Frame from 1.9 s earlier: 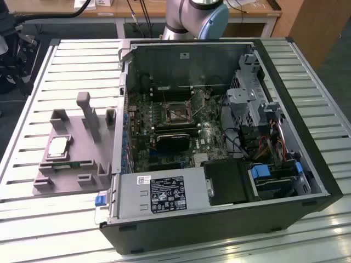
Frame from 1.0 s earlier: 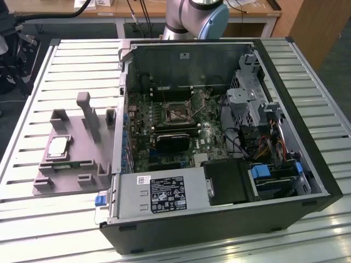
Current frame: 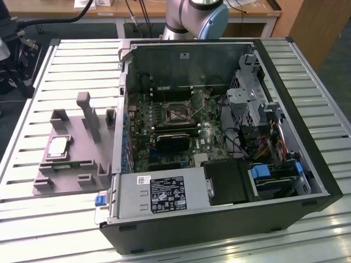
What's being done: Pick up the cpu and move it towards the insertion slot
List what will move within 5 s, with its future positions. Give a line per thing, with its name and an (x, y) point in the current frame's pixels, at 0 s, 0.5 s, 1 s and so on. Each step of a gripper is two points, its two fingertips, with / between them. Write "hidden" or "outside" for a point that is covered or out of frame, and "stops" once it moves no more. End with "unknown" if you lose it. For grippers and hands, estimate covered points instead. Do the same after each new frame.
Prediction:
black two-finger gripper: (27, 98)/(31, 97) (28, 102)/(32, 101) (29, 107)/(34, 106) (31, 112)/(35, 111) (33, 116)/(37, 115) (35, 119)/(39, 118) (37, 122)/(41, 121) (39, 125)/(43, 124) (41, 128)/(45, 127) (43, 131)/(47, 130) (45, 134)/(49, 133)

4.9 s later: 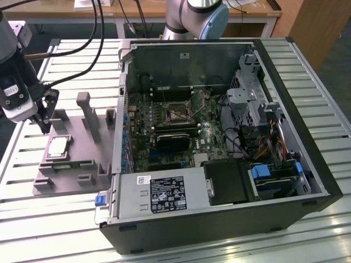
black two-finger gripper: (44, 133)/(48, 132) (46, 136)/(50, 134) (47, 138)/(51, 137) (48, 140)/(52, 138) (49, 141)/(53, 140) (50, 143)/(54, 142) (51, 145)/(55, 144) (52, 146)/(56, 146) (53, 148)/(57, 147) stops

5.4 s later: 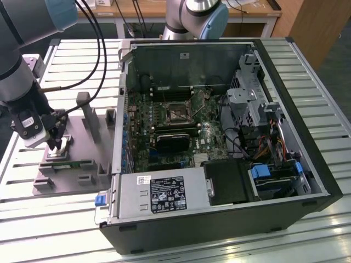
black two-finger gripper: (52, 149)/(60, 148) (49, 149)/(62, 148) (47, 149)/(64, 148) (44, 149)/(67, 148) (42, 150)/(69, 148) (43, 151)/(69, 149) (44, 151)/(69, 150) (44, 151)/(69, 150) stops

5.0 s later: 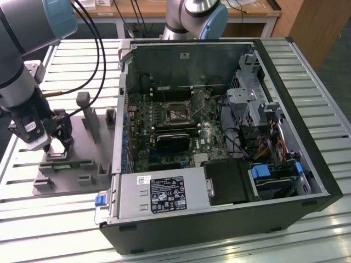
silver square CPU: (58, 146) (58, 146) (58, 146) (57, 145) (56, 144) (54, 142) (52, 138) (50, 134) (47, 129) (43, 124) (39, 118)
black two-finger gripper: (47, 152)/(68, 150) (47, 152)/(68, 150) (47, 152)/(67, 150) (47, 151)/(67, 149) (46, 150)/(66, 148) (44, 147)/(64, 146) (42, 144)/(62, 143) (39, 140)/(60, 138) (36, 135)/(57, 134) (33, 130)/(54, 129) (29, 124)/(51, 122)

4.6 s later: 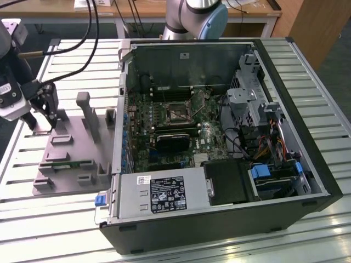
silver square CPU: (43, 123) (39, 116) (34, 110) (30, 102) (24, 94) (20, 86) (15, 79) (14, 78) (15, 77) (19, 77) (27, 77)
black two-finger gripper: (32, 129)/(54, 128) (28, 122)/(50, 121) (23, 116)/(47, 114) (18, 108)/(43, 107) (12, 100)/(38, 98) (7, 92)/(34, 91) (2, 85)/(30, 83) (1, 84)/(30, 81) (2, 83)/(30, 81) (6, 83)/(34, 82) (14, 83)/(41, 81)

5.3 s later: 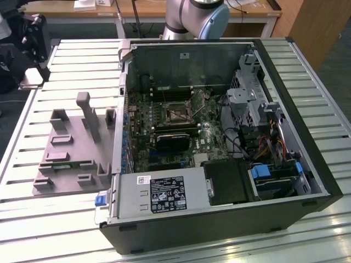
silver square CPU: (32, 77) (40, 76) (49, 76) (58, 76) (68, 75) (78, 75) (89, 74) (100, 74) (111, 74) (120, 73) (128, 73)
black two-finger gripper: (19, 83)/(46, 81) (28, 82)/(54, 81) (37, 82)/(63, 80) (46, 82)/(72, 80) (55, 82)/(81, 80) (66, 81)/(91, 79) (77, 81)/(101, 79) (88, 81)/(112, 78) (99, 80)/(123, 78) (108, 80)/(132, 77) (117, 79)/(140, 77)

